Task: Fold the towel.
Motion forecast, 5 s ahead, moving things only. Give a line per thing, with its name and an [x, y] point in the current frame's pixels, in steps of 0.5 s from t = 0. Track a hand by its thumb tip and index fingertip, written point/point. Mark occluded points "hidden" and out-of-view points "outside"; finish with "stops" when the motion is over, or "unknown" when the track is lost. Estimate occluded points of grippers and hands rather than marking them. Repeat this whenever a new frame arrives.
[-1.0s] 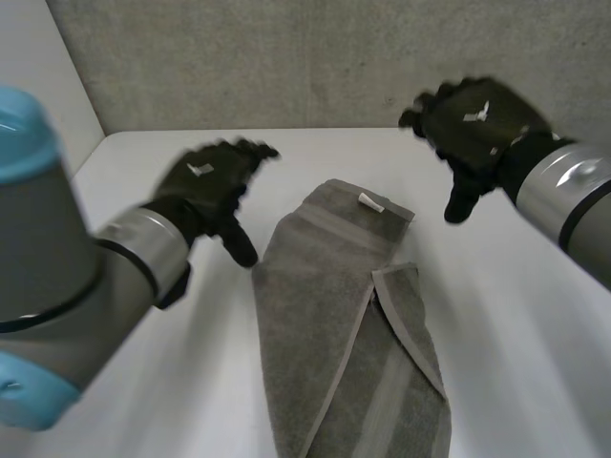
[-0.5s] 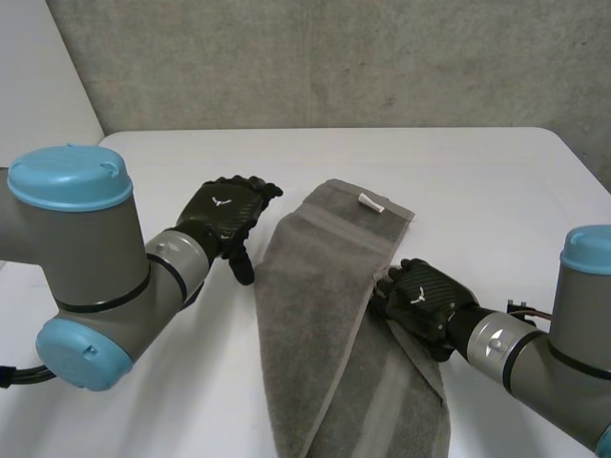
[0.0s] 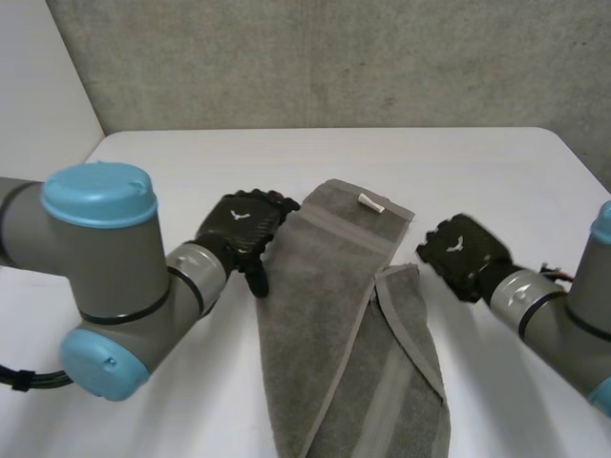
gray towel: [346, 332] [346, 332] [358, 315] [350, 300] [345, 296] [333, 220] [316, 168] [313, 261] [316, 266] [319, 271] [319, 271]
left hand: [261, 292]/[297, 206] [309, 334]/[361, 279] [341, 256]/[367, 224] [293, 221]/[307, 186] [273, 218]/[288, 178] [240, 161]/[254, 113] [230, 189]/[246, 129] [271, 347]/[302, 281] [268, 309]/[308, 256] [267, 279]/[313, 238] [274, 271]/[304, 244]
right hand: [445, 277]/[420, 251] [478, 287]/[447, 233] [477, 313]/[443, 252] [416, 313]/[398, 247] [347, 324]/[333, 261] [366, 207]/[358, 168] [411, 135]/[394, 109] [409, 289]/[386, 257] [425, 295]/[404, 262] [438, 301]/[417, 268] [437, 302]/[416, 270]

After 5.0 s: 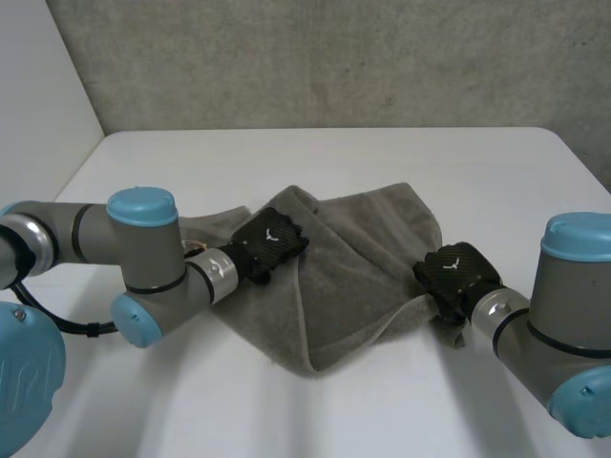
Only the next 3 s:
gray towel: [319, 271] [319, 265] [322, 231] [325, 196] [326, 177] [317, 224] [311, 252]
left hand: [274, 271]/[304, 244] [259, 233]/[273, 211] [215, 177]/[224, 154] [172, 121]/[176, 96] [140, 104]/[140, 73] [152, 245]/[156, 182] [159, 329]/[166, 248]
right hand: [437, 302]/[416, 270] [438, 299]/[419, 265] [449, 211]/[433, 176] [460, 124]/[447, 87] [463, 81]/[451, 44] [434, 213]/[414, 182] [416, 293]/[391, 265]

